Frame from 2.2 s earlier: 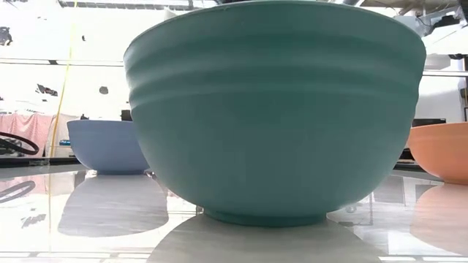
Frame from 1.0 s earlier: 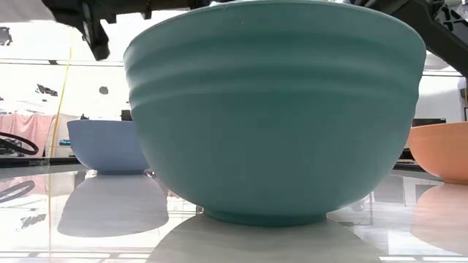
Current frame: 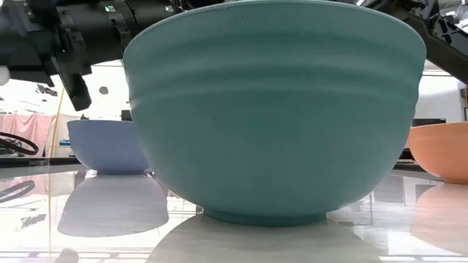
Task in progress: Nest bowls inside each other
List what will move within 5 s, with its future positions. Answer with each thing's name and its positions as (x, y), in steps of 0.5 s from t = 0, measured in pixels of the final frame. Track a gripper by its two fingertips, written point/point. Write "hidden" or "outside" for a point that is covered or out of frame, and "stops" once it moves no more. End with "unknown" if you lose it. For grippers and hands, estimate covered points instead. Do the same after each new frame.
blue bowl: (117, 146) (117, 146) (117, 146) (117, 146) (117, 146) (117, 146) (117, 146) (119, 145) (129, 139) hidden hidden
robot's left gripper: (133, 4)/outside (134, 12)/outside (131, 8)/outside (119, 4)/outside (121, 8)/outside (114, 10)/outside (97, 26)/(105, 13) (88, 38)/(97, 27) stops
robot's right gripper: outside outside outside outside (34, 50)/(43, 60) (118, 96)/(124, 102) (101, 92)/(112, 97) (105, 132)/(114, 130) (101, 115)/(101, 115) (6, 37)/(6, 36) outside

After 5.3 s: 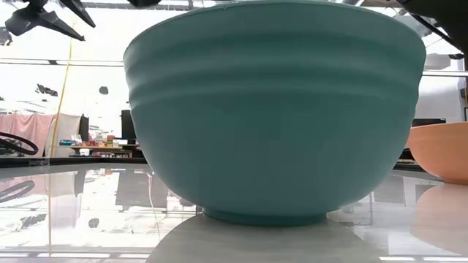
robot's right gripper: outside outside outside outside outside outside outside outside outside (221, 81)/(223, 82) (211, 120)/(215, 121)

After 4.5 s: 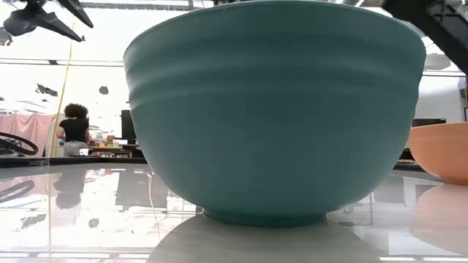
pink bowl: hidden hidden hidden hidden hidden (61, 9) hidden hidden hidden (0, 50) hidden
robot's right gripper: (221, 81)/(223, 82) (211, 120)/(215, 121) (218, 144)/(222, 143) (216, 140)/(216, 140) (161, 95)/(161, 95) outside outside outside outside outside outside

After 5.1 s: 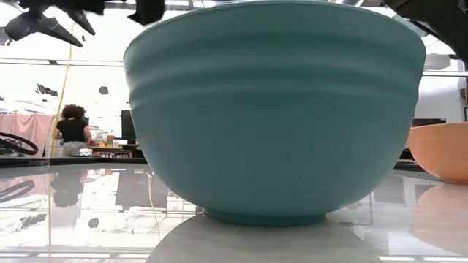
orange bowl: (461, 152) (461, 152) (461, 152) (461, 152) (461, 152) (461, 152) (462, 151) hidden hidden (235, 0) hidden
robot's right gripper: outside (111, 10)/(111, 11) (229, 105)/(231, 106) (246, 95)/(246, 98) (410, 75)/(419, 80) (428, 94)/(439, 99) (434, 125)/(440, 125) (431, 132)/(431, 132) (296, 74)/(296, 74) outside outside

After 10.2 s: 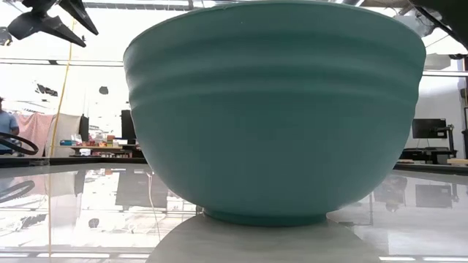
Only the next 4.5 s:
robot's left gripper: (89, 45)/(99, 34) (89, 45)/(99, 34) (90, 45)/(99, 34) (89, 45)/(99, 34) (89, 45)/(99, 34) (89, 45)/(99, 34) (90, 45)/(100, 34) (110, 41)/(117, 28) outside outside

